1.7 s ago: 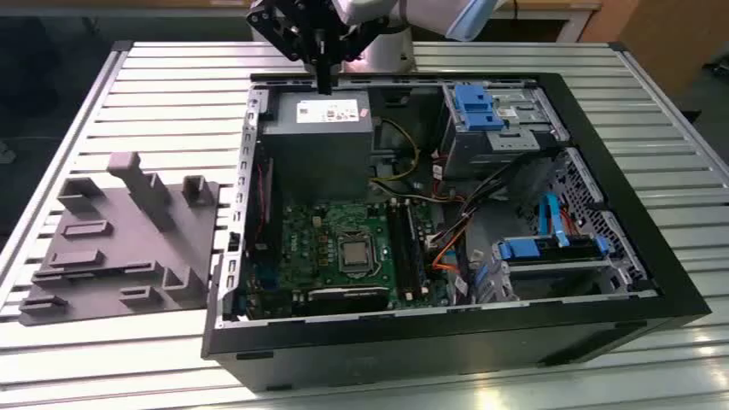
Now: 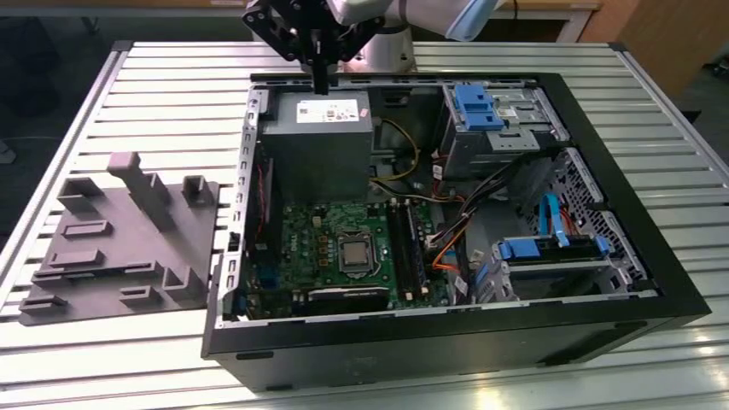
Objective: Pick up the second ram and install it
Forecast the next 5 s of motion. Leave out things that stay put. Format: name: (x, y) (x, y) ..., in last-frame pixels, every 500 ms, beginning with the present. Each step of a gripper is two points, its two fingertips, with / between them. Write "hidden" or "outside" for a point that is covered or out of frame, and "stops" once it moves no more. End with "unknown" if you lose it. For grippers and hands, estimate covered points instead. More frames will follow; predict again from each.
gripper: (322, 93)/(322, 93) (321, 93)/(321, 93) (320, 93)/(320, 93) (319, 93)/(319, 93) (318, 93)/(318, 93) (317, 93)/(316, 93) (314, 93)/(314, 93) (311, 93)/(310, 93) (306, 93)/(306, 93) (303, 94)/(302, 94) (299, 94)/(298, 94)

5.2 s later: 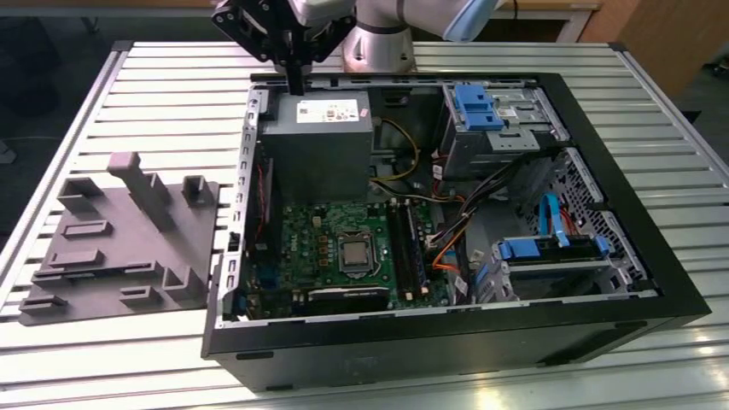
gripper: (298, 94)/(297, 94) (295, 94)/(295, 94) (292, 94)/(291, 94) (289, 94)/(289, 94) (287, 95)/(286, 95) (284, 95)/(284, 95) (282, 95)/(282, 95) (281, 95)/(280, 95) (279, 95)/(278, 95) stops

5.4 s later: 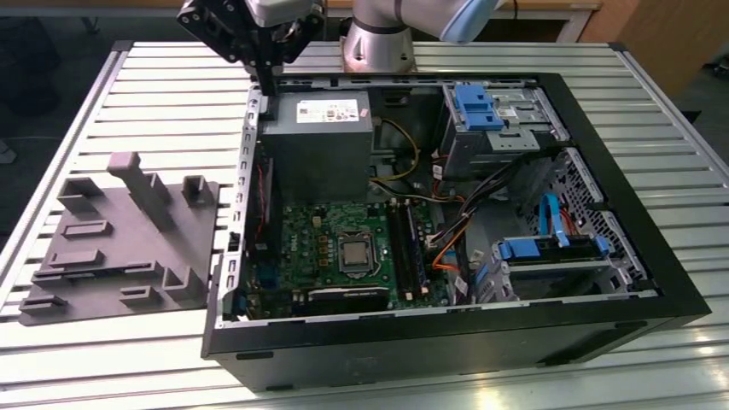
gripper: (271, 95)/(270, 95) (267, 95)/(266, 95) (263, 95)/(262, 95) (259, 95)/(259, 95) (255, 95)/(255, 95) (251, 95)/(251, 95) (247, 96)/(246, 96) (243, 96)/(242, 96) (240, 96)/(240, 96) (237, 96)/(237, 96) (234, 96)/(234, 96)

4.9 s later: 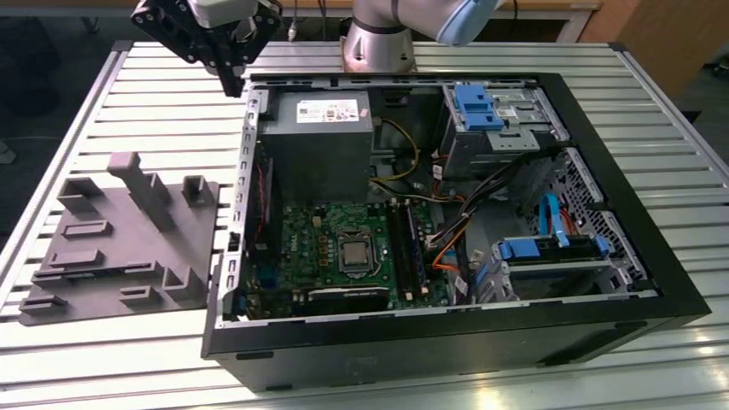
gripper: (235, 96)/(234, 96) (232, 96)/(231, 96) (228, 96)/(227, 96) (223, 96)/(223, 96) (219, 96)/(218, 96) (214, 96)/(213, 96) (209, 96)/(208, 96) (203, 97)/(203, 97) (198, 97)/(198, 97) (193, 97)/(192, 97) (188, 97)/(187, 97)

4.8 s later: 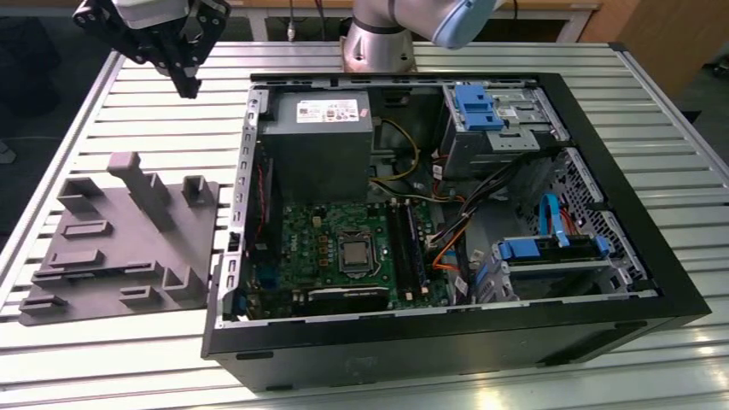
gripper: (190, 97)/(189, 97) (183, 98)/(183, 98) (176, 98)/(175, 98) (168, 98)/(167, 98) (161, 98)/(161, 98) (155, 99)/(155, 99) (148, 99)/(147, 99) (142, 100)/(141, 100) (135, 101)/(135, 101) (129, 101)/(129, 101) (123, 103)/(123, 103)

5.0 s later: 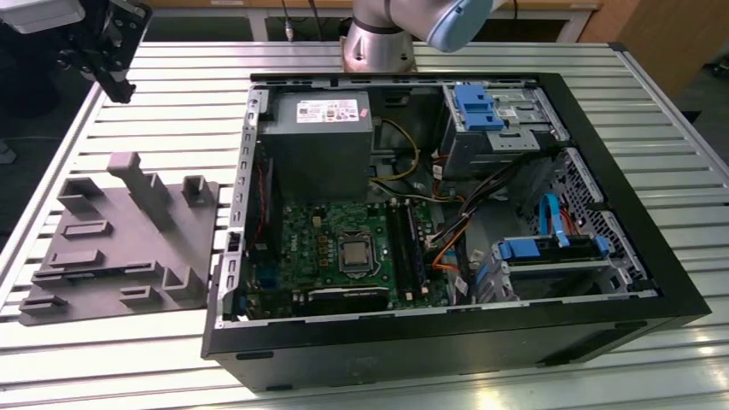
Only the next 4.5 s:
gripper: (123, 103)/(123, 103) (116, 104)/(116, 104) (109, 105)/(109, 105) (102, 105)/(102, 105) (97, 106)/(96, 106) (92, 107)/(92, 107) (88, 108)/(88, 108) (85, 110)/(85, 110) (82, 112)/(82, 112) (79, 114)/(78, 114)

